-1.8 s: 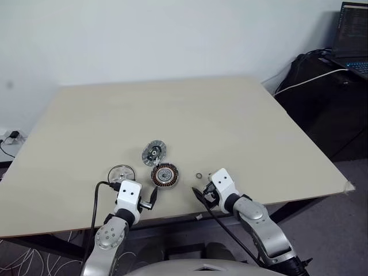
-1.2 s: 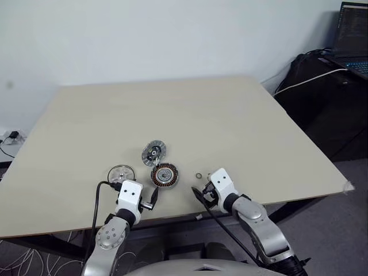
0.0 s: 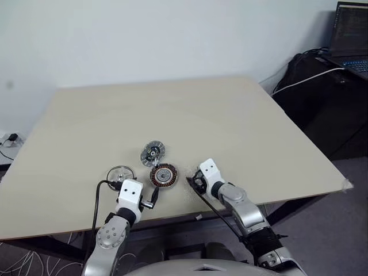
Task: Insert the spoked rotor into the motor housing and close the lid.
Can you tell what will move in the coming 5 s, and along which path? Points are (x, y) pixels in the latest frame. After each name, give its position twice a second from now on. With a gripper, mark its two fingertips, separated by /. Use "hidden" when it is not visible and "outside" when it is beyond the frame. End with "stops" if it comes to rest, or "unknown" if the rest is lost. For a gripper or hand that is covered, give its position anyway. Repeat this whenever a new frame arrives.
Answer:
left gripper: (135, 178)/(159, 185) (134, 179)/(158, 185) (132, 178)/(156, 185) (128, 181)/(153, 186) (127, 182)/(152, 186) (127, 182)/(152, 186) (129, 186)/(154, 193) (132, 189)/(156, 196) stops
right gripper: (186, 177)/(199, 167) (189, 177)/(194, 174) (174, 160)/(177, 159) (163, 170)/(165, 168) (157, 175)/(160, 173) (159, 172)/(161, 170) (160, 174)/(162, 171) (160, 177)/(162, 174) stops

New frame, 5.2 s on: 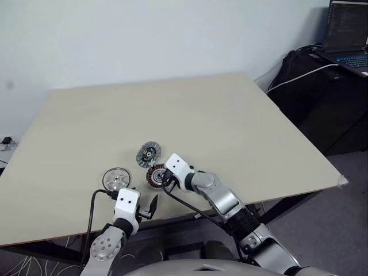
spoked rotor: (117, 179) (117, 179) (117, 179) (117, 179) (117, 179) (117, 179) (118, 179) (120, 177) (121, 174) (117, 153) (164, 161)
left gripper: (135, 187)/(158, 194) (134, 190)/(157, 196) (133, 192)/(157, 199) (133, 193)/(156, 199) (121, 187)/(147, 189) (108, 185)/(131, 181) (106, 187)/(121, 179) (113, 184)/(122, 179) (121, 183)/(123, 182) (118, 164)/(121, 163) (162, 172)/(164, 171)
right gripper: (162, 178)/(164, 175) (159, 177)/(161, 175) (158, 176)/(159, 174) (157, 177)/(159, 175) (172, 166)/(173, 164) (181, 167)/(182, 165) (186, 173)/(187, 171) (187, 173)/(187, 172) (187, 173)/(187, 171) (189, 174)/(189, 172) (189, 178)/(189, 177)

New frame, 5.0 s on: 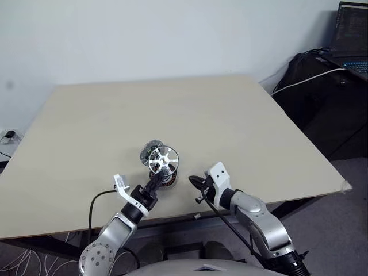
spoked rotor: (164, 161) (158, 171) (162, 171) (164, 171) (166, 173) (165, 174) (164, 174) (163, 175) stops
left gripper: (162, 172)/(164, 171) (158, 180)/(160, 179) (160, 181)/(163, 180) (162, 181)/(164, 180) (163, 174)/(168, 170) (146, 178)/(158, 173) (134, 178)/(148, 174) (141, 184)/(143, 183) (147, 187)/(149, 187) (151, 186)/(153, 187) (152, 189)/(154, 190)
right gripper: (189, 178)/(189, 177) (188, 179)/(189, 177) (188, 178)/(189, 177) (187, 177)/(188, 175) (187, 177)/(188, 175) (186, 175)/(187, 174) (175, 171)/(177, 169) (157, 171)/(158, 169) (153, 176)/(155, 174) (157, 177)/(158, 172) (167, 185)/(165, 168)

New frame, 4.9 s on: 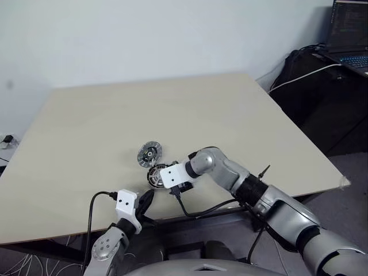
spoked rotor: (161, 175) (160, 175) (160, 174) (161, 173) (162, 172) (175, 173) (189, 174) (188, 172) (186, 173) (182, 174) (178, 175)
motor housing with copper coils: (161, 177) (160, 177) (160, 176) (161, 175) (161, 174) (174, 175) (186, 177) (185, 174) (183, 175) (180, 176) (177, 177)
round gray motor lid: (149, 154) (149, 155) (153, 154) (158, 154) (159, 152) (183, 156) (206, 159) (208, 170) (207, 174) (203, 172) (198, 169)
right gripper: (166, 185)/(165, 167) (172, 186)/(164, 169) (172, 185)/(164, 168) (172, 184)/(165, 167) (173, 184)/(165, 166) (180, 186)/(175, 164) (187, 189)/(185, 163) (180, 183)/(190, 163) (176, 181)/(190, 164) (183, 167)/(200, 151) (193, 150)/(211, 135)

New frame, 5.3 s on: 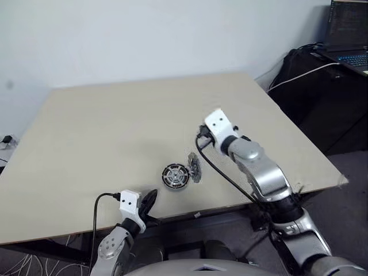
round gray motor lid: (194, 167) (195, 167) (193, 168) (187, 168) (182, 171) (177, 175) stops
right gripper: (199, 139)/(219, 125) (212, 164)/(222, 157) (199, 167)/(201, 164) (190, 171)/(192, 169) (182, 174)/(183, 172) (173, 177)/(174, 175) (172, 174)/(177, 164) (169, 180)/(179, 160) (168, 184)/(177, 164) (168, 181)/(177, 164) (167, 178)/(177, 163)

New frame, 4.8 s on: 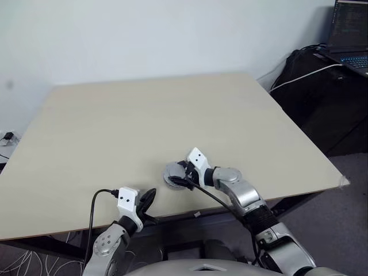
left gripper: (154, 188)/(156, 189) (155, 187)/(157, 188) (155, 187)/(157, 188) (155, 187)/(157, 188) (155, 188)/(157, 188) (155, 188)/(157, 189) (155, 189)/(157, 189) (155, 188)/(157, 189) (155, 187)/(157, 187) (157, 176)/(158, 177) (163, 171)/(164, 172)

